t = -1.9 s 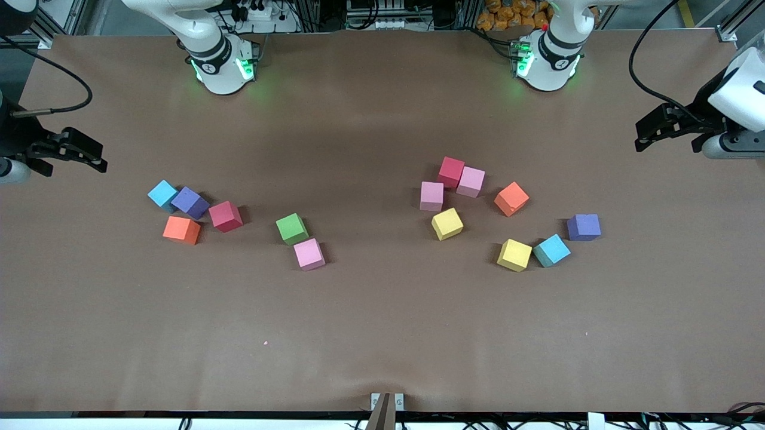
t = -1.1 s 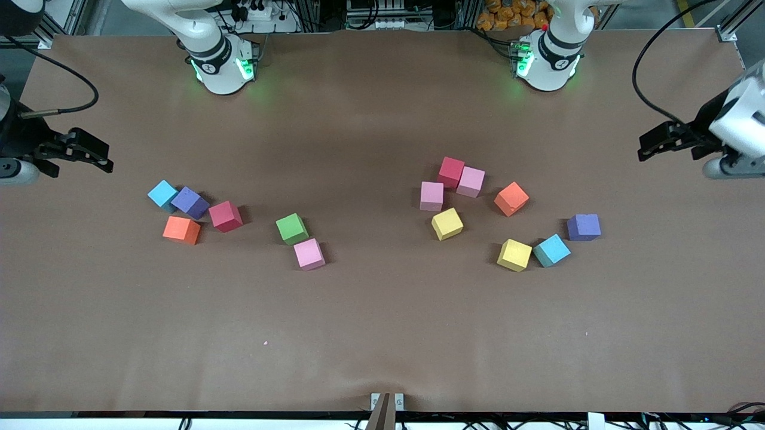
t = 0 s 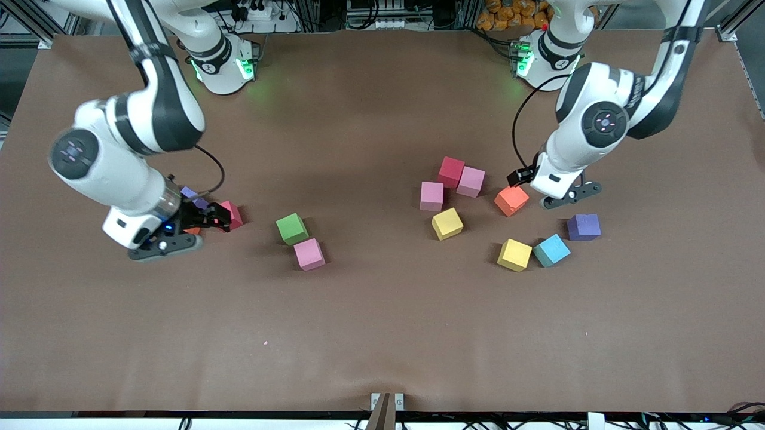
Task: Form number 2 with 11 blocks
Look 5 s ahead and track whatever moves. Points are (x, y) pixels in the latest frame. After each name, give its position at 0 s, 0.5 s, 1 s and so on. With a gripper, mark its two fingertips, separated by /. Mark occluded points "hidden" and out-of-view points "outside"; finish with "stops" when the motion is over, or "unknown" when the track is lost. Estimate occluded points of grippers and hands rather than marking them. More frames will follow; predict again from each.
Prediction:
orange block: (512, 198) (512, 198) (512, 198) (510, 199) (488, 196) (431, 181) (379, 155) hidden hidden hidden (359, 146)
green block: (292, 228) (292, 228) (292, 228) (292, 229) (293, 229) (294, 229) (286, 222) (268, 218) (250, 214) (238, 201) (266, 169)
robot's left gripper: (517, 184)/(550, 173) (510, 194)/(537, 177) (501, 204)/(525, 187) (502, 206)/(520, 194) (486, 202)/(503, 192) (421, 181)/(440, 175) (366, 158)/(385, 156) (351, 146)/(368, 145) (348, 146)/(372, 146) (337, 160)/(368, 156) (384, 197)/(407, 174)
robot's right gripper: (188, 237)/(226, 228) (231, 245)/(265, 233) (258, 231)/(289, 218) (273, 230)/(302, 216) (276, 233)/(304, 220) (282, 233)/(302, 224) (274, 225)/(291, 217) (230, 227)/(247, 216) (230, 219)/(244, 205) (226, 207)/(236, 190) (255, 179)/(260, 161)

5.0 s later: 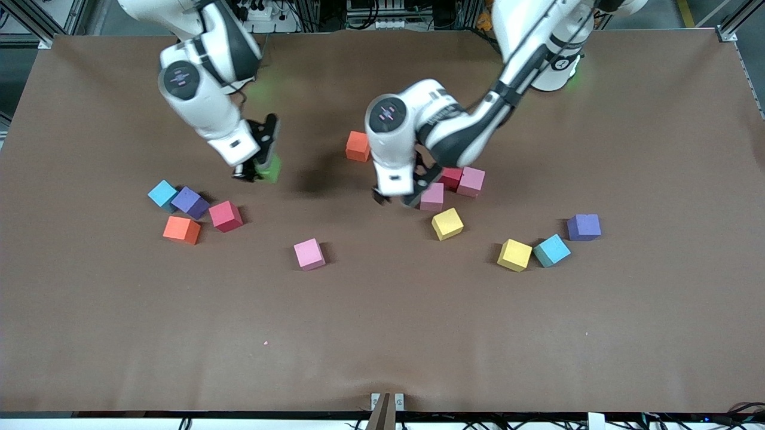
green block: (268, 167) (324, 151) (331, 151) (335, 149) (338, 148) (342, 147) stops
red block: (451, 172) (451, 172) (451, 172) (450, 172) (445, 172) (438, 170) (433, 168) (430, 165) (427, 164) (422, 162) (416, 160)
robot's left gripper: (389, 200)/(410, 176) (430, 202)/(440, 173) (453, 186)/(459, 158) (455, 193)/(459, 165) (449, 191)/(454, 164) (442, 186)/(448, 159) (435, 181)/(443, 155) (430, 177)/(439, 151) (430, 174)/(436, 155) (430, 175)/(436, 159) (423, 177)/(428, 159)
robot's right gripper: (259, 177)/(264, 160) (317, 160)/(321, 144) (325, 161)/(327, 146) (330, 158)/(332, 143) (333, 156)/(334, 141) (339, 156)/(340, 141) (340, 156)/(341, 141) (342, 160)/(344, 135) (342, 155)/(344, 129) (329, 160)/(334, 132) (303, 199)/(316, 171)

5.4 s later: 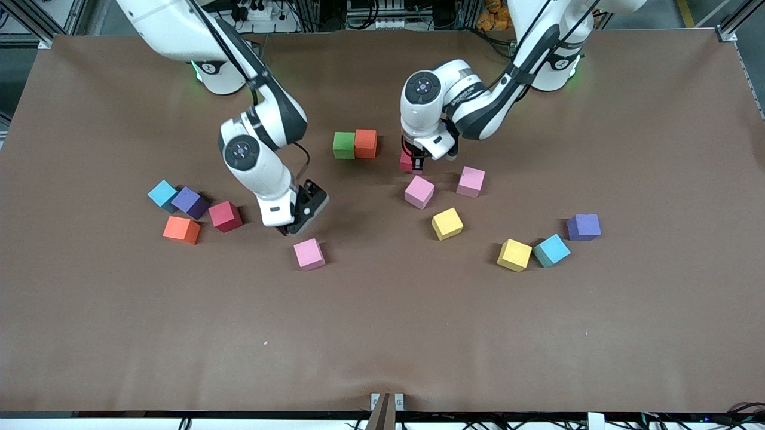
red block: (411, 159) (402, 152) (393, 146) (387, 146) stops
pink block: (308, 253) (308, 253) (308, 253) (308, 253) (308, 253) hidden hidden hidden hidden hidden (378, 181)
robot's left gripper: (416, 169)/(417, 151) (405, 154)/(403, 137) (399, 154)/(398, 137) (393, 155)/(392, 138) (390, 157)/(389, 140) (391, 161)/(391, 136) (393, 160)/(392, 133) (401, 171)/(401, 143) (427, 206)/(431, 176) (420, 210)/(433, 183) (437, 226)/(453, 200)
robot's right gripper: (296, 230)/(317, 205) (299, 244)/(323, 222) (295, 250)/(322, 232) (294, 256)/(322, 238) (290, 264)/(318, 246) (295, 266)/(320, 250) (300, 260)/(317, 251) (319, 226)/(338, 220) (329, 211)/(348, 208) (358, 189)/(376, 190) (368, 184)/(386, 186)

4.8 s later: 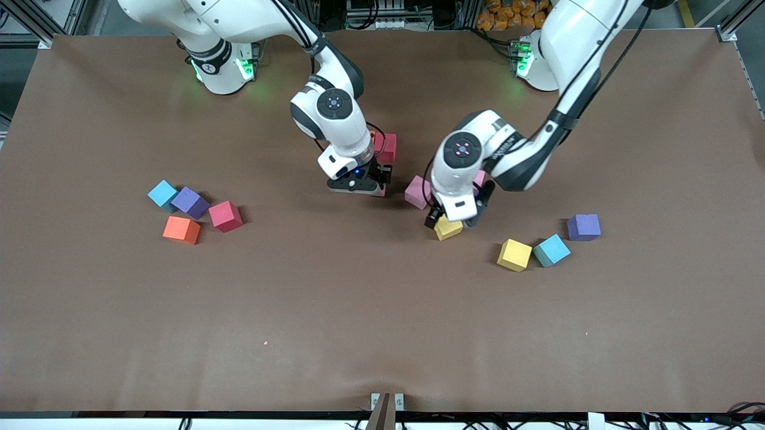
pink block: (373, 184) (380, 177) (380, 175) stops
pink block: (420, 191) (420, 191) (420, 191) (420, 191) (420, 191) (420, 191) (420, 191) (420, 191) (420, 191) (417, 199) (408, 206)
robot's left gripper: (432, 222)/(447, 195) (441, 228)/(460, 204) (441, 227)/(460, 203) (440, 227)/(459, 203) (435, 224)/(454, 199) (434, 223)/(452, 198) (421, 209)/(438, 184) (418, 197)/(434, 172) (413, 196)/(426, 174) (413, 203)/(425, 189) (396, 205)/(413, 197)
robot's right gripper: (364, 187)/(382, 188) (373, 179)/(390, 180) (371, 179)/(389, 181) (371, 174)/(388, 175) (372, 173)/(389, 175) (365, 171)/(394, 175) (366, 175)/(396, 178) (351, 167)/(383, 169) (299, 186)/(332, 184) (244, 210)/(276, 202) (204, 218)/(236, 206)

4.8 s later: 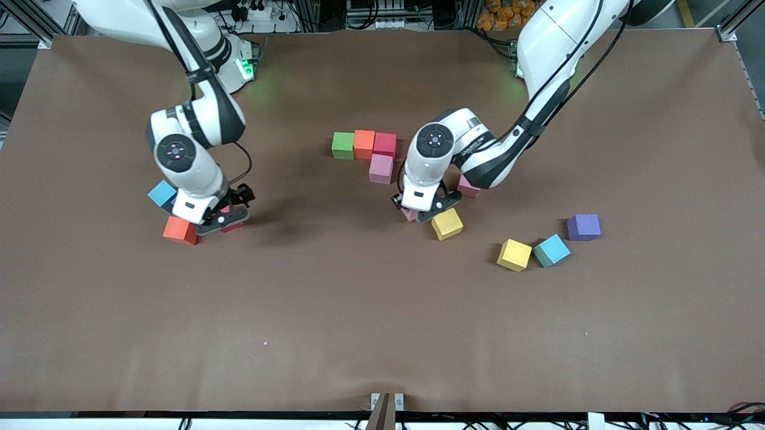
pink block: (414, 207) (399, 205) hidden hidden (384, 192) (382, 192) (381, 192) (379, 190) (379, 190) hidden (379, 190)
red block: (225, 216) (225, 216) (225, 216) (235, 216) (243, 215) (246, 214) hidden hidden hidden (268, 207) (311, 194)
robot's left gripper: (403, 206)/(419, 197) (387, 203)/(406, 197) (373, 195)/(392, 191) (373, 191)/(391, 188) (373, 187)/(391, 185) (374, 190)/(392, 188) (372, 190)/(390, 189) (371, 189)/(389, 188) (359, 190)/(390, 187) (378, 207)/(409, 195) (436, 239)/(461, 220)
robot's right gripper: (213, 217)/(244, 206) (202, 221)/(232, 208) (211, 224)/(239, 210) (220, 223)/(237, 214) (237, 225)/(249, 209) (239, 224)/(248, 208) (243, 220)/(251, 203) (242, 219)/(250, 202) (242, 218)/(250, 201) (260, 215)/(266, 197) (306, 202)/(310, 185)

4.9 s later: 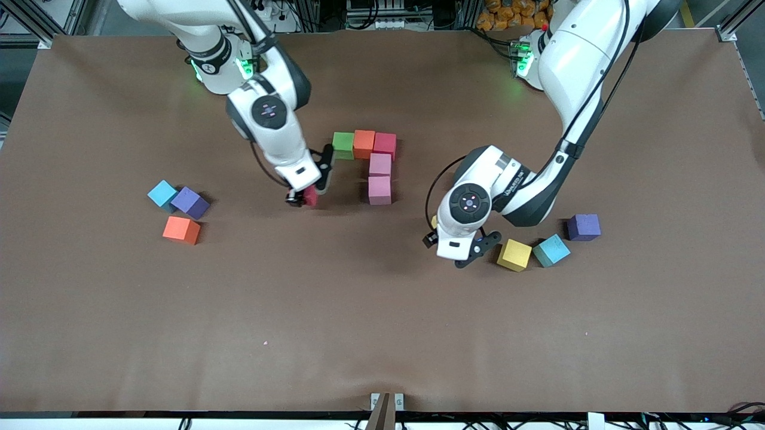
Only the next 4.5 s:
red block: (306, 195) (342, 192) (348, 191) (352, 191) stops
yellow block: (447, 223) (447, 223) (447, 223) (447, 223) (448, 228) (451, 234) (452, 237) (450, 239) (427, 231) (393, 218)
robot's left gripper: (433, 239)/(459, 220) (437, 234)/(461, 214) (438, 234)/(461, 214) (436, 235)/(460, 215) (441, 235)/(457, 222) (447, 243)/(461, 229) (449, 247)/(460, 231) (449, 248)/(459, 231) (431, 248)/(438, 229) (393, 225)/(398, 206)
robot's right gripper: (299, 204)/(304, 187) (337, 202)/(340, 185) (347, 200)/(349, 183) (349, 200)/(351, 183) (353, 199)/(355, 182) (356, 200)/(358, 183) (356, 204)/(360, 180) (350, 207)/(355, 180) (331, 205)/(336, 175) (270, 220)/(280, 188)

